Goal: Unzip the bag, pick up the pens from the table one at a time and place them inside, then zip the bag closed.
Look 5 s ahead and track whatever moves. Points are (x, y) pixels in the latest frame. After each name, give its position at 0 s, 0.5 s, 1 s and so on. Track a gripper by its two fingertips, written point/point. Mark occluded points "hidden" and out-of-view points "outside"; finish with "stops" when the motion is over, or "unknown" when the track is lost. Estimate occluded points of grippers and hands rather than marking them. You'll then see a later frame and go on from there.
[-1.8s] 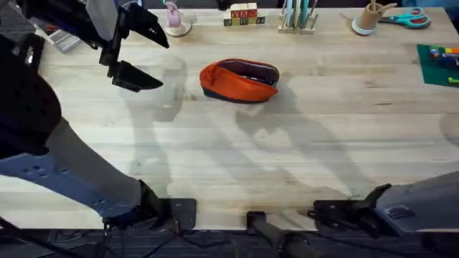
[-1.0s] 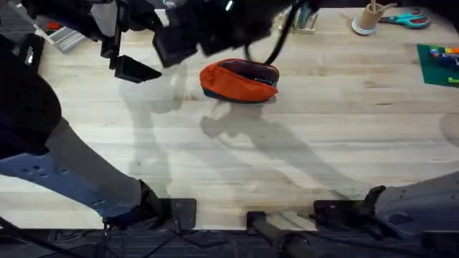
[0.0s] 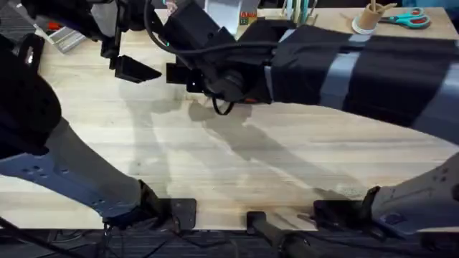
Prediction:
robot's left gripper: (166, 36)/(162, 71) (164, 36)/(161, 71) (154, 36)/(153, 71) (154, 36)/(153, 71) (154, 36)/(153, 71) (154, 36)/(153, 71) (157, 40)/(155, 74) (160, 35)/(160, 71) (166, 40)/(166, 72) (183, 49)/(181, 77) (205, 56)/(201, 82)
robot's right gripper: (186, 75)/(223, 79) (180, 70)/(216, 78) (188, 69)/(221, 77) (203, 65)/(219, 69) (211, 67)/(211, 67) (211, 68)/(211, 68) (207, 61)/(207, 61) stops

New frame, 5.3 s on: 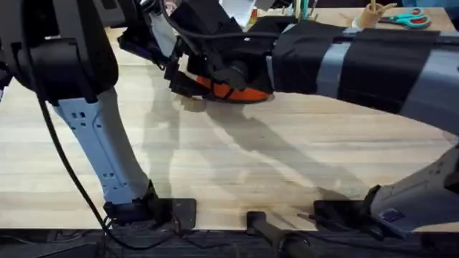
robot's left gripper: (216, 64)/(211, 87) (217, 69)/(214, 82) (216, 75)/(216, 75) (216, 75)/(216, 75) (217, 75)/(217, 75) (217, 75)/(217, 75) (218, 75)/(218, 75) (217, 75)/(217, 75) (217, 75)/(217, 75) (217, 75)/(217, 75) (219, 64)/(214, 87)
robot's right gripper: (205, 61)/(205, 61) (205, 61)/(205, 61) (206, 62)/(206, 62) (217, 62)/(217, 62) (239, 64)/(239, 64) (277, 62)/(277, 62) (307, 61)/(307, 61) (309, 90)/(309, 90) (303, 84)/(303, 84) (294, 47)/(330, 61) (286, 51)/(323, 63)

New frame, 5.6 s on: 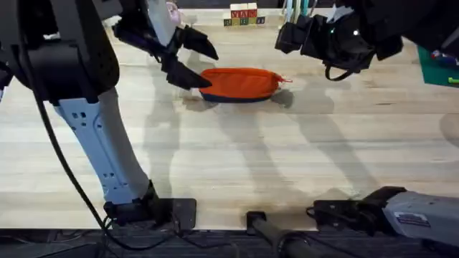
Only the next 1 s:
robot's left gripper: (218, 58)/(212, 81) (205, 38)/(203, 61) (183, 22)/(194, 45)
robot's right gripper: (289, 50)/(327, 61) (294, 47)/(332, 58) (297, 44)/(337, 53)

